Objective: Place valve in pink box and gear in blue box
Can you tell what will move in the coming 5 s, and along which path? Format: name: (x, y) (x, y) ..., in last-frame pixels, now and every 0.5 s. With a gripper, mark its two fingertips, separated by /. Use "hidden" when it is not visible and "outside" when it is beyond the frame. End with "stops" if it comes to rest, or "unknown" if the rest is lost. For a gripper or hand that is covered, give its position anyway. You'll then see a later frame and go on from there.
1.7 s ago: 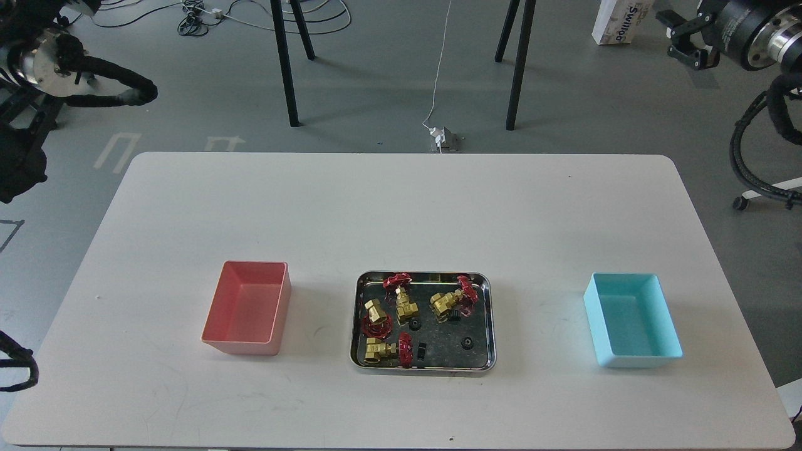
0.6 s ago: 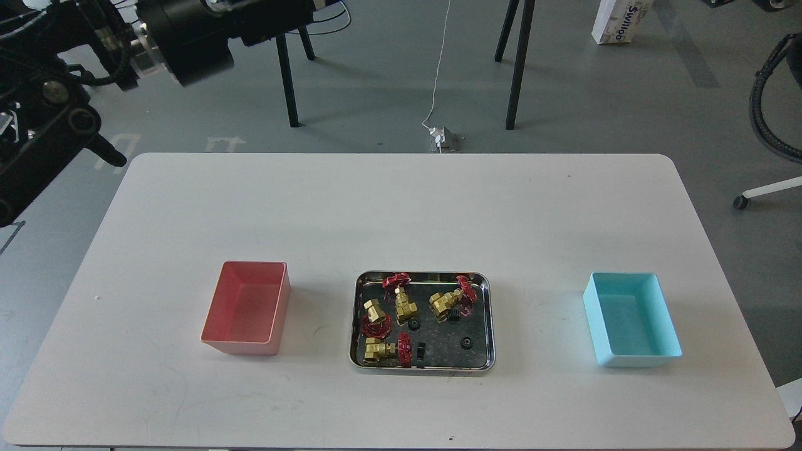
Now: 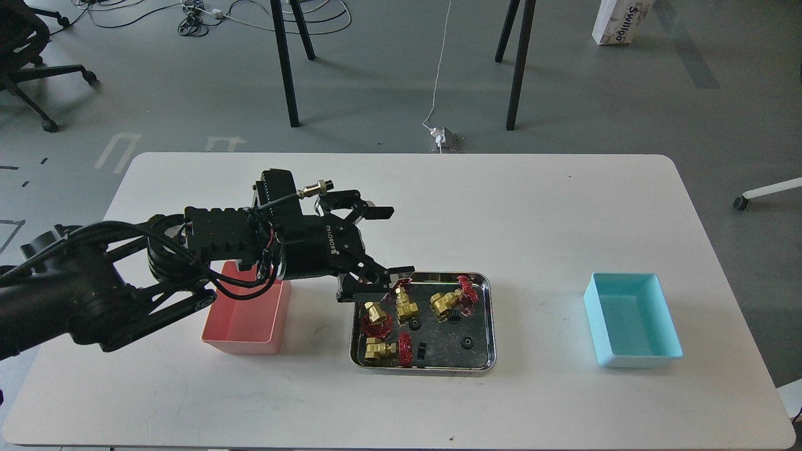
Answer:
brass valve with red handwheel: (376, 318) (376, 318) (376, 318) (373, 316) (335, 296) (264, 262) (251, 281) (255, 314) (254, 327) stops
robot's left gripper: (408, 265)/(387, 212) (401, 312)/(380, 267) (405, 329)/(387, 292) (388, 311)/(382, 299) (367, 288)/(363, 280) (269, 257)/(262, 250) (260, 276)/(227, 249) (198, 132)/(157, 134) outside outside outside
robot's right gripper: outside outside outside outside outside outside outside outside/(513, 26) (418, 335)/(449, 301) (435, 359)/(459, 321) (442, 357)/(464, 321)

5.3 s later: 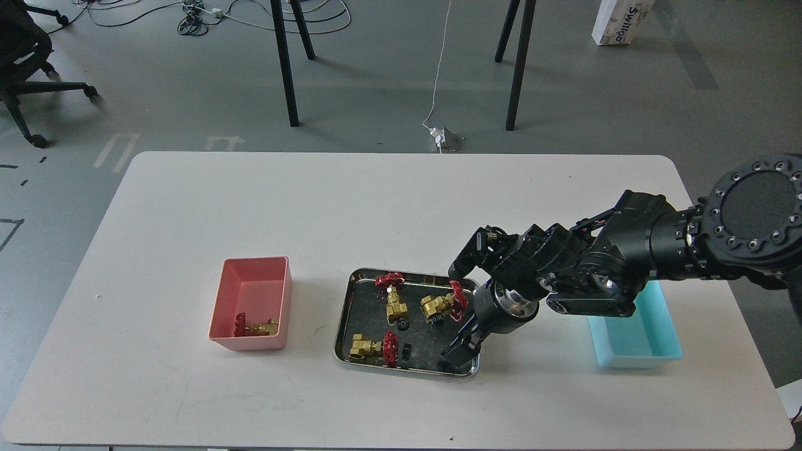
small black gear: (452, 348) (452, 348) (456, 348) hidden hidden (456, 348) (456, 348) (456, 348) (454, 351) (476, 331) (573, 312)
robot's right gripper: (447, 356)/(469, 322) (445, 358)/(466, 327) (456, 358)/(473, 323) (443, 359)/(457, 323) (443, 375)/(456, 339) (444, 366)/(458, 331) (447, 365)/(459, 336) (451, 357)/(459, 337) (454, 353)/(457, 347) (421, 304)/(423, 300) (551, 256)/(555, 253)

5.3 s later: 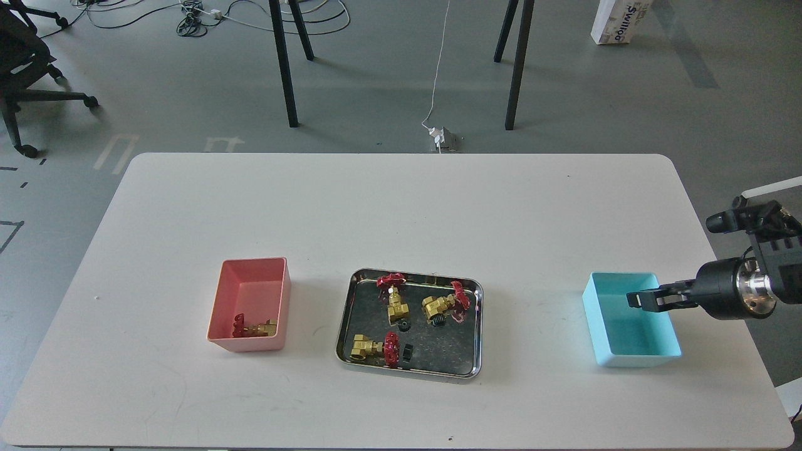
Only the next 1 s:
small black gear: (634, 301) (620, 317) (617, 308)
robot's right gripper: (632, 301)/(640, 299) (605, 270)/(647, 270) outside

